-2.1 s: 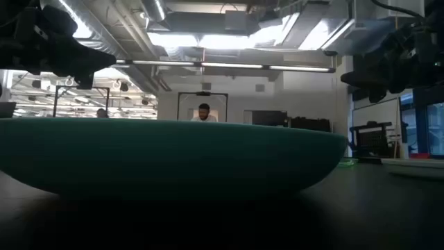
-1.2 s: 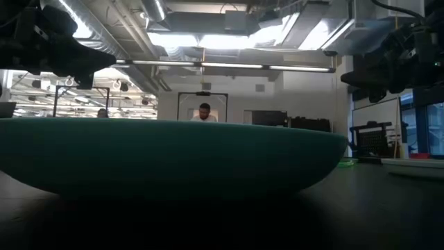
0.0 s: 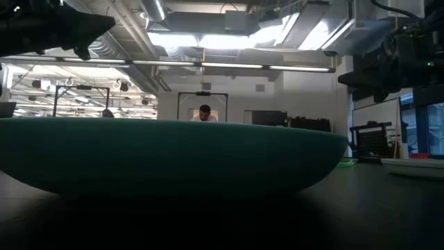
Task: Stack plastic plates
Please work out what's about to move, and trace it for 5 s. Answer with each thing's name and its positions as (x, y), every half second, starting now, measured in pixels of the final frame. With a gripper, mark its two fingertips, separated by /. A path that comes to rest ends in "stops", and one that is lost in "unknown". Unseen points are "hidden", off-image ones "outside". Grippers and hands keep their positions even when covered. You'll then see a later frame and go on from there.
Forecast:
teal plate: (165, 158) (165, 158) (165, 158) (165, 158) (165, 158) (179, 157) (202, 154) (221, 156) (224, 129) (225, 121) (228, 132)
left gripper: (114, 19)/(114, 24) (124, 32)/(124, 36) (129, 30)/(129, 35) (126, 14)/(126, 19) stops
right gripper: (338, 77)/(339, 81) (325, 68)/(325, 73) (292, 77)/(293, 82) (255, 85)/(257, 96) (233, 104)/(239, 121) (233, 126)/(241, 140) (241, 138)/(247, 145) (231, 139)/(235, 143) (234, 108)/(237, 112) (243, 103)/(245, 106) (249, 118)/(251, 122)

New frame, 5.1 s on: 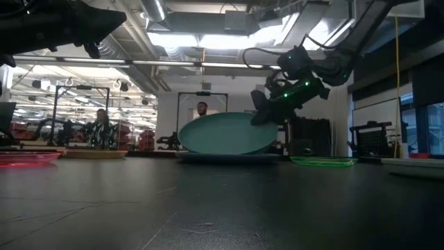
teal plate: (228, 135) (229, 138) (231, 142) (232, 146) stops
white plate: (425, 168) (425, 168) (425, 168) (425, 168) (425, 168) (425, 168) (425, 168) (424, 168) (412, 167) (358, 151) (291, 117)
right gripper: (250, 122)/(253, 125) (258, 111)/(262, 115) (266, 101)/(271, 104) (274, 90)/(280, 94) (331, 85)/(340, 82) (382, 88)/(393, 81) (407, 125)/(418, 125) (425, 163)/(441, 169) (426, 167)/(433, 172) (394, 153)/(398, 157) (316, 121)/(320, 122)

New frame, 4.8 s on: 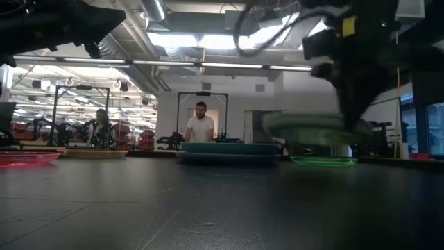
white plate: (317, 128) (251, 100) (233, 103) (230, 133) hidden hidden hidden hidden hidden hidden hidden
right gripper: (348, 131)/(351, 133) (269, 106)/(273, 106) (234, 104)/(237, 106) (237, 140)/(241, 142) (237, 142)/(242, 144) (278, 98)/(283, 101) (325, 59)/(339, 67) (371, 70)/(382, 79) (389, 111)/(394, 119) (402, 133)/(409, 141) (410, 138)/(413, 144)

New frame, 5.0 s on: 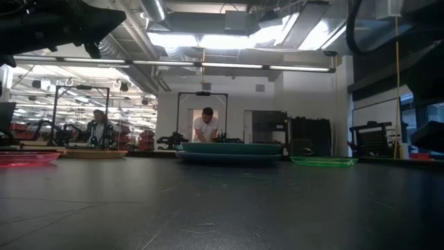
opaque pink plate: hidden (415, 71) (286, 79) (231, 109) (230, 131) (233, 140) stops
right gripper: (410, 138)/(413, 144) (434, 97)/(438, 102) (304, 86)/(307, 90) (250, 105)/(252, 109) (251, 116)/(255, 120) (254, 108)/(262, 112) (285, 116)/(290, 118) (306, 136)/(313, 138) (308, 145)/(315, 148) (303, 147)/(309, 151) (304, 156)/(308, 159)

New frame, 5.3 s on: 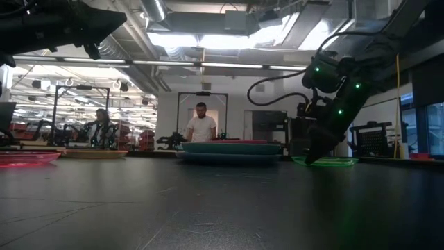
translucent green plate: (325, 161) (319, 160) (302, 140) (273, 125) hidden hidden hidden hidden hidden hidden hidden
left gripper: (126, 14)/(126, 19) (126, 14)/(126, 19) (126, 14)/(126, 19) (126, 14)/(126, 19) (126, 13)/(126, 18) (126, 13)/(126, 18) (126, 12)/(126, 17) (149, 64)/(147, 67) (147, 97)/(147, 100) (126, 119)/(132, 121) (109, 139)/(119, 141)
right gripper: (305, 162)/(308, 165) (307, 162)/(310, 164) (295, 130)/(298, 132) (266, 108)/(268, 111) (253, 114)/(256, 117) (240, 119)/(243, 122) (228, 125)/(230, 128) (245, 106)/(248, 110) (255, 99)/(258, 104) (260, 100)/(263, 105) (264, 101)/(267, 106)

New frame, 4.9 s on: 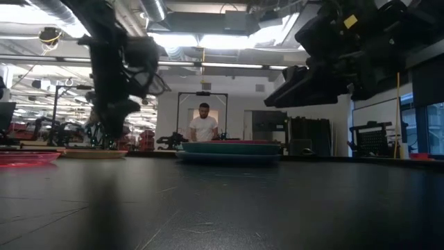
translucent orange plate: (92, 153) (92, 153) (107, 147) (143, 131) (200, 112) (223, 124) (226, 138) hidden hidden hidden hidden
left gripper: (110, 137)/(120, 138) (108, 150)/(114, 150) (119, 149)/(121, 149) (148, 127)/(150, 127) (194, 108)/(196, 107) (212, 123)/(215, 121) (215, 138)/(218, 136) (207, 109)/(210, 106) (155, 99)/(158, 97) (88, 124)/(93, 123) (19, 157)/(27, 157)

